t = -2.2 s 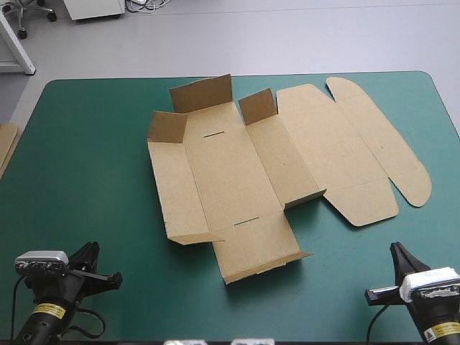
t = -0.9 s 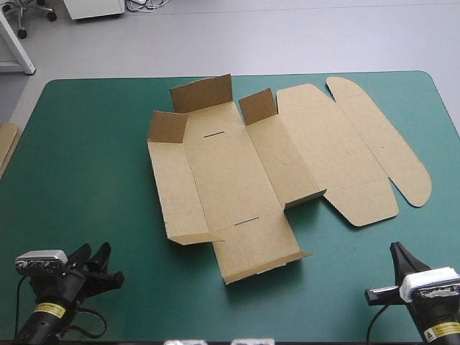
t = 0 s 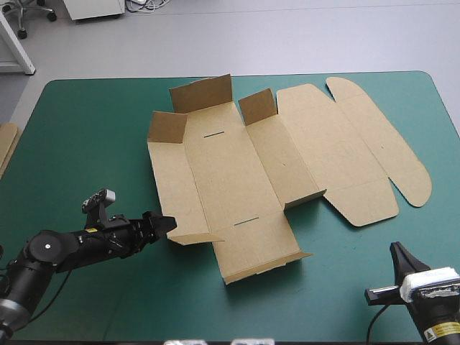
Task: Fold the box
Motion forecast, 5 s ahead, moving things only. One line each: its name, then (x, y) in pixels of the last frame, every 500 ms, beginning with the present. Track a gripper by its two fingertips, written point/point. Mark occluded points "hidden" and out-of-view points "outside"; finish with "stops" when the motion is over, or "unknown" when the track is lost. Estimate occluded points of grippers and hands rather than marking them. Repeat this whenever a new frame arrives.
brown cardboard box: (277, 169) (277, 169) (277, 169) (281, 168) (282, 169) (265, 183) (245, 205) (250, 191) (268, 193) (280, 197) (272, 207)
left gripper: (176, 224)/(164, 236) (183, 223)/(171, 236) (194, 206)/(181, 221) (190, 202)/(187, 209) (183, 197)/(180, 201) (149, 177)/(147, 179) (148, 147)/(146, 146) (175, 124)/(173, 122) (211, 131)/(211, 133) (235, 139)/(235, 142) (228, 147)/(228, 150)

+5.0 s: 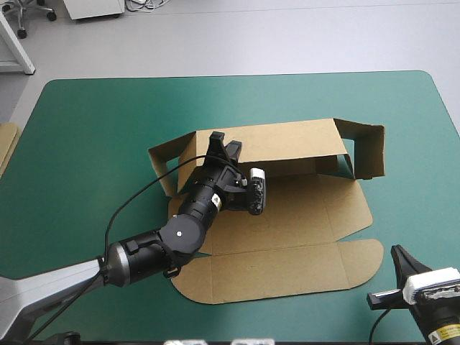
brown cardboard box: (272, 208) (269, 202) (265, 201) (261, 200) (261, 200) (261, 200) (260, 200) stops
left gripper: (228, 147)/(228, 151) (230, 146)/(230, 150) (227, 136)/(227, 140) (224, 124)/(224, 128) stops
right gripper: (393, 247)/(399, 246) (397, 244)/(403, 243) (392, 201)/(397, 200) (384, 150)/(389, 149) (356, 86)/(361, 85) (348, 78)/(352, 78) (344, 85)/(348, 85) (340, 94)/(345, 93) (335, 105)/(339, 105) (329, 117)/(332, 118) (323, 130)/(326, 132)

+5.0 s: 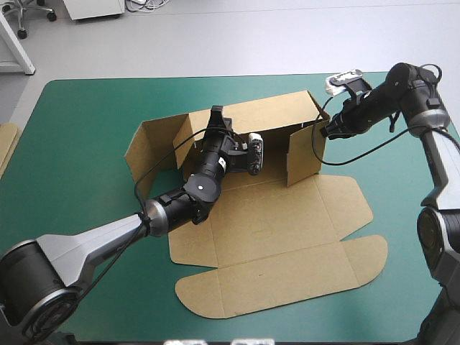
left gripper: (224, 124)/(224, 127) (223, 123)/(223, 127) (222, 123)/(222, 127) (219, 122)/(219, 126) (216, 121)/(216, 125) (219, 122)/(219, 126) (222, 123)/(222, 126) (221, 122)/(221, 127) (216, 125)/(218, 135) (210, 131)/(215, 148) (199, 136)/(207, 158)
right gripper: (322, 131)/(325, 133) (313, 136)/(316, 137) (303, 141)/(306, 141) (299, 143)/(303, 135) (295, 145)/(302, 127) (295, 146)/(303, 129) (294, 147)/(303, 131) (298, 141)/(303, 133) (298, 139)/(302, 135) (297, 141)/(301, 137) (296, 142)/(300, 139)

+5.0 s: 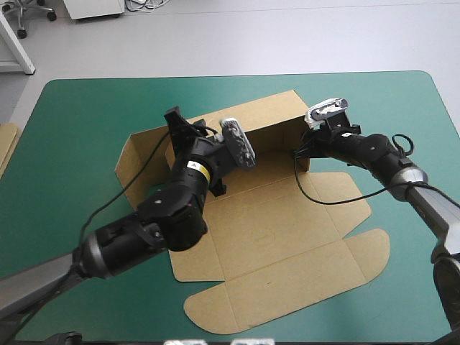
brown cardboard box: (254, 209) (250, 210) (259, 217) (272, 224) (275, 223) (278, 220) (275, 214) (275, 214) (275, 216) (263, 186) (266, 164)
left gripper: (203, 137)/(211, 160) (124, 120)/(136, 131) (77, 114)/(88, 118) (57, 114)/(65, 115) (60, 114)/(66, 115) (63, 115)/(68, 116) (67, 116)/(71, 117) (72, 121)/(77, 122) (73, 122)/(78, 123) (69, 120)/(73, 120) (45, 119)/(49, 121)
right gripper: (296, 142)/(300, 139) (296, 143)/(300, 140) (306, 146)/(310, 143) (319, 147)/(324, 145) (319, 140)/(326, 138) (319, 134)/(328, 132) (319, 143)/(331, 141) (311, 147)/(326, 143) (312, 148)/(322, 144) (307, 124)/(315, 122) (325, 100)/(331, 98)

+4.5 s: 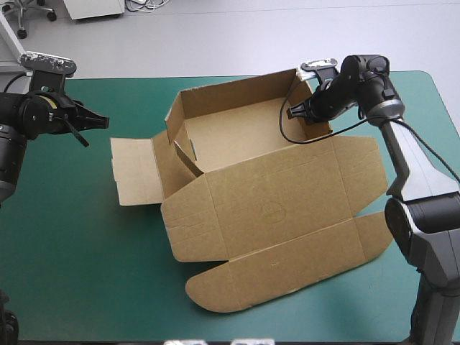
brown cardboard box: (262, 184) (267, 162) (267, 148) (260, 146) (264, 163) (277, 179) (286, 178) (286, 179) (265, 182) (245, 184) (233, 185)
left gripper: (68, 119)/(73, 120) (44, 119)/(47, 121) (66, 128)/(68, 132) (130, 135)/(131, 139) (151, 120)/(152, 123) (174, 105)/(175, 109) (193, 90)/(194, 95) (199, 91)/(200, 96) (192, 100)/(192, 105) (179, 115)/(175, 118) (168, 133)/(158, 133)
right gripper: (307, 122)/(315, 120) (326, 98)/(333, 96) (338, 83)/(344, 81) (337, 82)/(343, 80) (332, 94)/(338, 92) (331, 106)/(337, 104) (335, 106)/(340, 104) (333, 109)/(339, 107) (312, 115)/(318, 113) (295, 120)/(301, 118) (287, 124)/(292, 123)

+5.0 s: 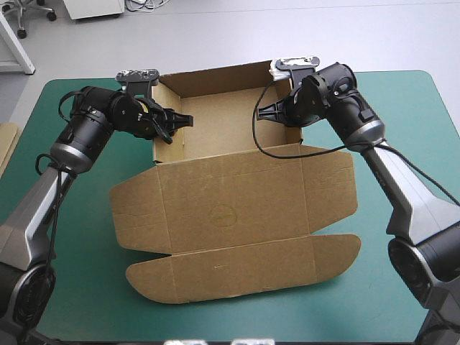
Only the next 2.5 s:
brown cardboard box: (233, 184) (232, 200) (231, 214) (232, 220) stops
left gripper: (168, 132)/(158, 132) (172, 143)/(161, 143) (175, 152)/(165, 152) (180, 159)/(168, 158) (182, 153)/(164, 150) (182, 123)/(164, 119)
right gripper: (287, 124)/(293, 122) (282, 138)/(288, 137) (278, 151)/(285, 150) (278, 157)/(287, 156) (270, 151)/(290, 148) (265, 125)/(285, 121)

